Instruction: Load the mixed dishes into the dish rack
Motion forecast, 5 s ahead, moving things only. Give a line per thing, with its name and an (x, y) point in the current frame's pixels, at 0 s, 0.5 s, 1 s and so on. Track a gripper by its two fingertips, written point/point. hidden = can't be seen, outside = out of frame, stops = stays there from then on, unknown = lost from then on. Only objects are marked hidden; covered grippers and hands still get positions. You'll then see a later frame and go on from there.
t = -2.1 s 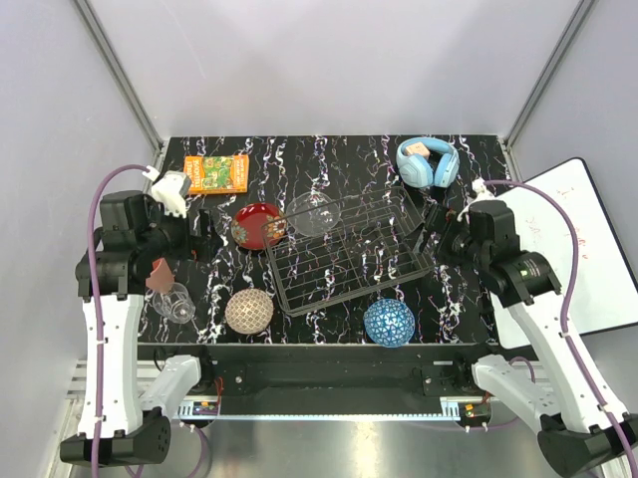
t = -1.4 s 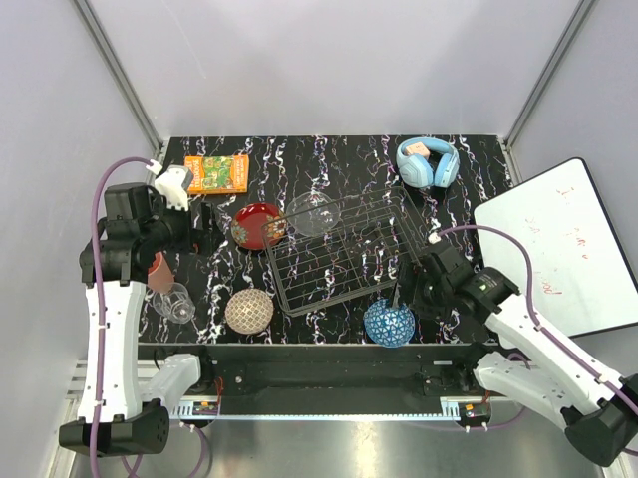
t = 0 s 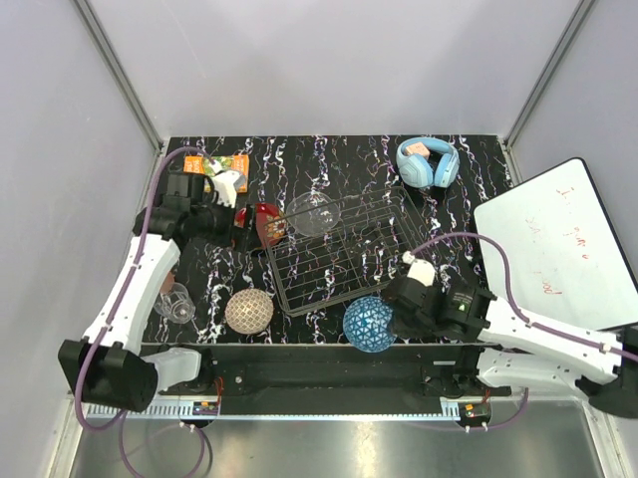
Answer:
blue patterned bowl: (370, 324) (382, 267) (406, 219) (396, 213) hidden (407, 246) (404, 248) (405, 244) stops
robot's left gripper: (232, 236)/(261, 245) (250, 250)/(278, 261) (263, 255)/(279, 261) (270, 253)/(280, 259) (273, 239)/(282, 244) (269, 232)/(290, 245) (266, 232)/(288, 246) (237, 228)/(262, 246) (212, 281)/(234, 298) (225, 283)/(241, 300) (248, 301)/(257, 325)
robot's right gripper: (391, 329)/(391, 329) (407, 255)/(407, 255) (440, 212)/(440, 212) (428, 203)/(429, 203) (442, 219)/(442, 219) (434, 239)/(434, 239) (411, 241)/(432, 235) (367, 243)/(391, 238) (313, 296)/(332, 290) (345, 273)/(364, 270) (346, 277)/(366, 274)

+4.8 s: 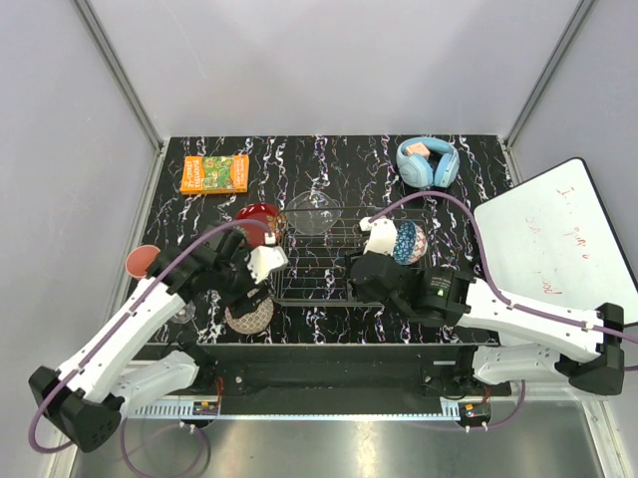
blue patterned bowl: (409, 242) (410, 241) (413, 238) (416, 238) (417, 238) hidden (415, 240) (415, 240) (406, 241) (385, 244) (382, 243)
brown and white patterned bowl: (249, 311) (249, 311) (249, 311) (246, 303) (249, 297) hidden (323, 226) (359, 226) (364, 230) (353, 244) (367, 275)
clear glass plate: (313, 213) (313, 213) (313, 213) (313, 213) (313, 213) (313, 213) (313, 213) (313, 213) (316, 214) (325, 218) (325, 218)
red floral plate: (258, 226) (258, 226) (258, 226) (258, 226) (258, 226) (258, 226) (258, 226) (258, 226) (255, 224) (242, 217) (242, 217)
wire dish rack: (355, 257) (355, 257) (357, 255) (359, 253) (359, 253) (359, 253) (359, 253) (359, 253) (350, 254) (325, 257) (324, 257)
robot's left gripper: (245, 286)/(256, 310) (257, 311)/(262, 336) (254, 314)/(259, 337) (255, 319)/(256, 323) (253, 319)/(253, 319) (255, 278)/(255, 278) (320, 252)/(320, 252) (380, 234)/(380, 234) (352, 232)/(352, 232) (355, 242)/(355, 242) (371, 271)/(371, 271)
robot's right gripper: (343, 280)/(363, 276) (361, 273)/(383, 270) (368, 273)/(392, 270) (372, 272)/(395, 269) (372, 268)/(396, 265) (386, 263)/(410, 261) (456, 230)/(477, 244) (460, 240)/(477, 254) (442, 254)/(455, 266) (413, 260)/(427, 271) (419, 251)/(435, 262)

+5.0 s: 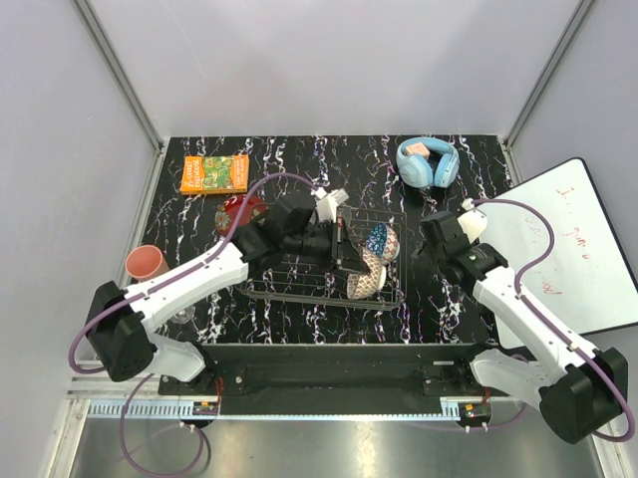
blue patterned bowl: (382, 243) (383, 241) (383, 241) (383, 243) (384, 240) (383, 239) (383, 239) (383, 239) (383, 239) (384, 240) (396, 242)
brown and white patterned bowl: (366, 275) (391, 278) (389, 276) (381, 281) (382, 281) (383, 281) (383, 281) (383, 281) (383, 281) (385, 282) (406, 284)
wire dish rack: (324, 257) (324, 257) (324, 257) (324, 257) (324, 257) (324, 257) (324, 257) (324, 257) (324, 257) (327, 258) (346, 267)
robot's left gripper: (369, 270)/(369, 270) (395, 271)/(395, 271) (400, 264)/(400, 264) (384, 273)/(384, 273) (382, 283)/(399, 275) (395, 281)/(416, 274) (326, 174)/(348, 180) (246, 224)/(275, 231) (243, 240)/(271, 246) (252, 255)/(277, 263) (264, 280)/(288, 293)
robot's right gripper: (419, 251)/(435, 262) (422, 251)/(439, 261) (427, 253)/(444, 264) (429, 253)/(447, 263) (429, 254)/(448, 264) (430, 255)/(449, 266) (428, 229)/(447, 239) (395, 189)/(415, 197) (381, 177)/(400, 185) (364, 167)/(382, 175) (349, 190)/(364, 197)

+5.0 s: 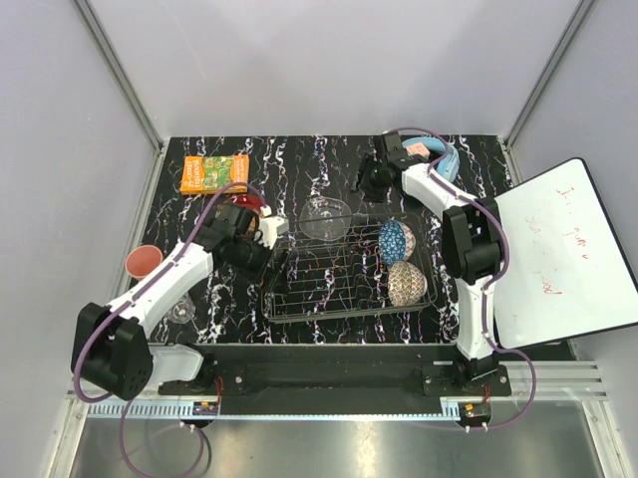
clear glass plate: (325, 218) (325, 218) (325, 218) (322, 213) (330, 184) (348, 156) (358, 193) (362, 221) (358, 237) (359, 223) (361, 219)
robot's left gripper: (264, 280)/(288, 293) (255, 215)/(282, 227) (253, 228)/(281, 236) (246, 225)/(274, 235) (233, 233)/(263, 245) (233, 247)/(262, 259) (233, 248)/(262, 260) (234, 251)/(262, 262) stops
robot's right gripper: (348, 191)/(363, 198) (345, 205)/(359, 212) (342, 212)/(351, 217) (345, 216)/(345, 216) (351, 203)/(351, 203) (375, 148)/(375, 148) (392, 189)/(392, 189) (384, 202)/(384, 202) (375, 214)/(375, 214) (374, 206)/(374, 206) (378, 204)/(378, 204)

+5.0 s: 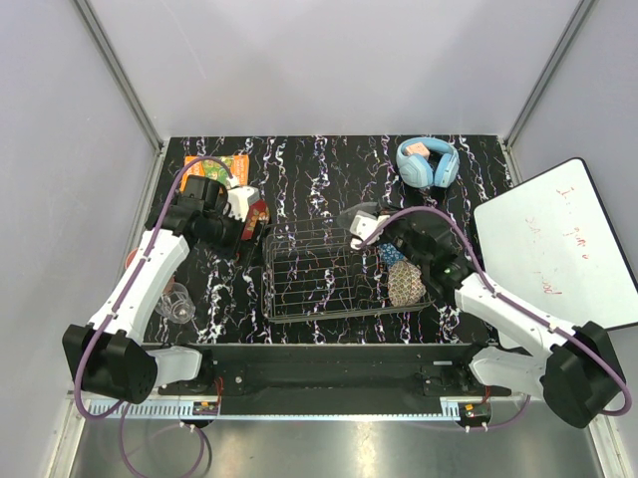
clear glass plate: (361, 219) (361, 223) (362, 232) (359, 239) stops
robot's left gripper: (235, 253)/(263, 264) (235, 253)/(263, 264) (235, 253)/(263, 264) (235, 253)/(263, 264) (208, 225)/(240, 232) (195, 215)/(225, 230) (204, 206)/(232, 210) (215, 209)/(238, 208) (212, 213)/(232, 211) (228, 217)/(231, 217) (230, 218)/(231, 218)
robot's right gripper: (378, 203)/(378, 203) (379, 208)/(379, 208) (376, 222)/(376, 221) (376, 233)/(384, 221) (366, 184)/(402, 163) (352, 176)/(385, 171) (350, 175)/(381, 173) (355, 189)/(385, 186) (356, 192)/(386, 188) (358, 191)/(387, 187) (361, 190)/(389, 187)

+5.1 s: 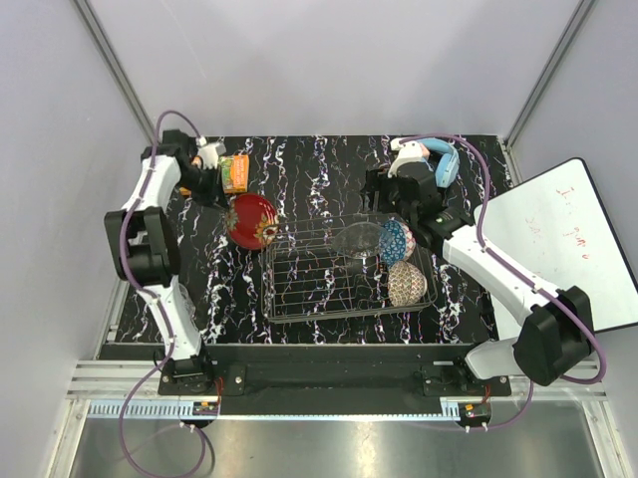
red floral plate: (252, 221) (254, 204) (295, 250) (343, 253) (337, 275) (310, 282) (304, 283) stops
robot's left gripper: (230, 209)/(230, 209) (237, 179)/(237, 179) (280, 219)/(280, 219) (324, 244)/(324, 244) (319, 253)/(319, 253) (282, 270)/(282, 270) (276, 265)/(276, 265) (292, 261)/(292, 261) (295, 261)/(296, 261) stops
robot's right gripper: (361, 192)/(389, 189) (368, 200)/(394, 198) (403, 176)/(433, 178) (428, 179)/(457, 183) (424, 185)/(454, 188) (411, 195)/(438, 195) (382, 214)/(412, 208) (335, 268)/(362, 246) (327, 284)/(350, 256) (319, 292)/(340, 263) (305, 307)/(331, 288)

